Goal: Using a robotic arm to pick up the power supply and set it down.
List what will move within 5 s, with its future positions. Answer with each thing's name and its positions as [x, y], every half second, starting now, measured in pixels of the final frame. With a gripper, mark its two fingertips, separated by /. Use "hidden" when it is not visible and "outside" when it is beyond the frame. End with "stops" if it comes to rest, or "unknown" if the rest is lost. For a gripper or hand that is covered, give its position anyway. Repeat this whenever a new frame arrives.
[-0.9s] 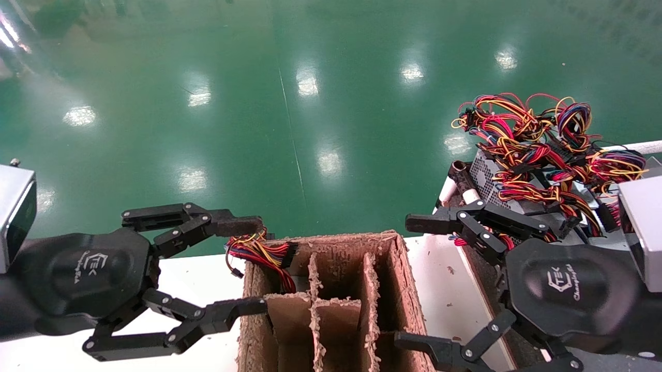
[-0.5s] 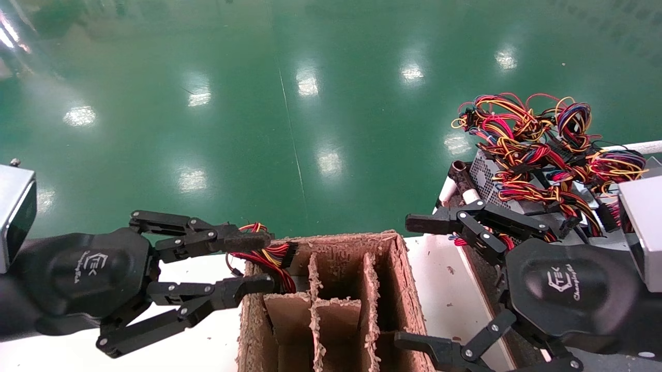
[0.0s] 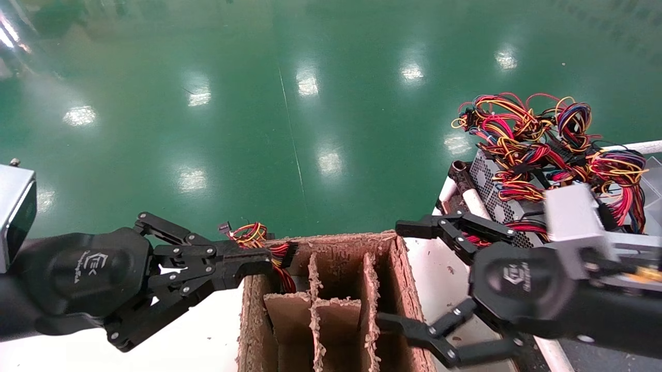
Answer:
grey power supply with colourful cables: [283, 281] [283, 281] [283, 281] [283, 281] [283, 281] [283, 281] [285, 273] [292, 257] [300, 242] [347, 207] [413, 209]
cardboard box with dividers: [334, 307] [334, 307] [334, 307] [334, 307] [334, 307] [332, 307] [330, 305] [326, 302] [322, 298] stops
robot's left gripper: [272, 270]/[272, 253] [272, 264]/[272, 258] [271, 276]/[271, 247] [263, 302]/[263, 227] [252, 321]/[254, 215] stops
robot's right gripper: [379, 315]/[393, 244] [355, 291]/[376, 241] [317, 268]/[342, 229] [263, 269]/[291, 231] [238, 280]/[266, 244] [232, 270]/[253, 245] [236, 255]/[245, 245] [249, 225]/[254, 220] [295, 175]/[299, 171] [362, 101]/[365, 97] [443, 93]/[446, 89]

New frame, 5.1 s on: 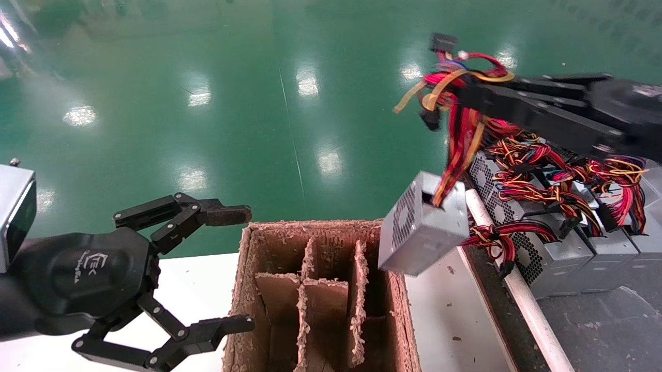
grey power supply with colourful cables: [426, 211] [477, 263] [523, 260] [576, 278] [624, 295] [633, 310] [611, 320] [585, 288] [572, 296] stops
robot's right gripper: [460, 99]/[463, 95] [545, 139]/[546, 133] [635, 152]/[636, 145] outside outside outside outside [654, 212]/[658, 208] [630, 212]/[634, 206] [587, 212]/[597, 194] [531, 240]/[544, 199]

